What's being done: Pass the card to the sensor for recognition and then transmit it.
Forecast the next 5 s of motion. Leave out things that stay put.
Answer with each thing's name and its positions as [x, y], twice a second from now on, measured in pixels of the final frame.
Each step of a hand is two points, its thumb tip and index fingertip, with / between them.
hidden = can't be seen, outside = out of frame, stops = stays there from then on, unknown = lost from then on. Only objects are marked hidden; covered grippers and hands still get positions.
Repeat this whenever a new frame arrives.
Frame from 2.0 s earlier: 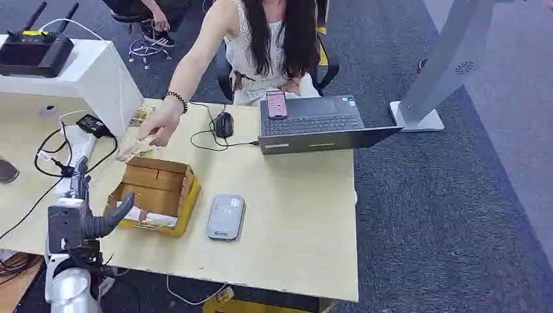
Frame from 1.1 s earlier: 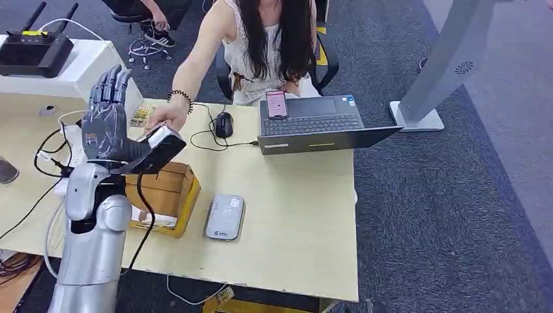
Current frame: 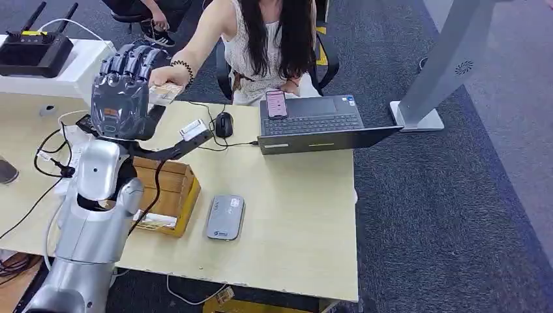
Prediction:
pale printed card: [164, 93] [162, 89] [185, 132] [219, 180] [216, 199] [215, 200] [209, 172] [180, 107] [177, 109] [194, 119] [201, 123]
robot hand: [162, 103]/[161, 50] [161, 93]/[161, 82] [187, 136]/[189, 124] [219, 184]/[222, 174] [216, 202]/[219, 192] [215, 204]/[218, 195] [209, 176]/[210, 165] [179, 111]/[179, 100] [175, 116]/[172, 97] [191, 154]/[180, 101] [191, 227]/[185, 175]
human hand on the left: [154, 84]/[149, 88] [160, 85]/[163, 92] [223, 91]/[221, 100] [270, 87]/[271, 101] [267, 86]/[269, 99] [267, 87]/[269, 99] [259, 92]/[262, 104] [223, 108]/[222, 115] [176, 103]/[176, 112] [196, 103]/[187, 105] [239, 92]/[234, 101]

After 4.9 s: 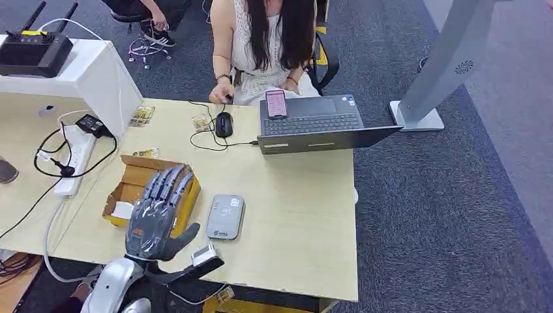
yellow printed card: hidden [156, 224] [156, 224] [156, 224] [156, 224] [156, 224] [157, 228] [154, 225] [148, 190] [133, 105] [139, 83]
yellow cardboard box: [152, 195] [152, 195] [152, 195] [152, 195] [152, 195] [152, 195] [151, 200] [149, 208] stops
smartphone with pink screen: [276, 105] [276, 105] [280, 102] [284, 99] stops
robot hand: [197, 225]/[191, 173] [168, 235]/[162, 185] [163, 236]/[155, 187] [157, 237]/[149, 188] [153, 237]/[144, 189] [150, 233]/[148, 208] [149, 232]/[152, 222] [146, 226]/[151, 215] [140, 191]/[139, 179] [128, 108]/[124, 91] [137, 88]/[130, 71]
human hand on the left: [232, 94]/[226, 102] [267, 85]/[266, 95] [273, 89]/[270, 97] [278, 93]/[275, 99] [282, 95]/[278, 100] [284, 91]/[278, 99] [284, 90]/[276, 99] [278, 91]/[269, 101] [250, 75]/[257, 90] [156, 90]/[151, 125] [146, 84]/[141, 100]
human hand on the right: [282, 87]/[286, 94] [282, 87]/[286, 94] [285, 90]/[290, 97] [289, 93]/[293, 100] [291, 95]/[296, 101] [292, 95]/[296, 101] [291, 95]/[295, 101] [291, 95]/[296, 101] [293, 93]/[300, 99] [287, 93]/[293, 100] [287, 93]/[293, 100]
background human hand: [168, 26]/[164, 30] [168, 26]/[164, 30] [168, 26]/[164, 30] [168, 26]/[164, 30] [168, 26]/[164, 30] [168, 26]/[164, 30] [168, 26]/[164, 30] [168, 26]/[164, 30] [168, 26]/[164, 30] [168, 26]/[164, 31] [178, 18]/[175, 23]

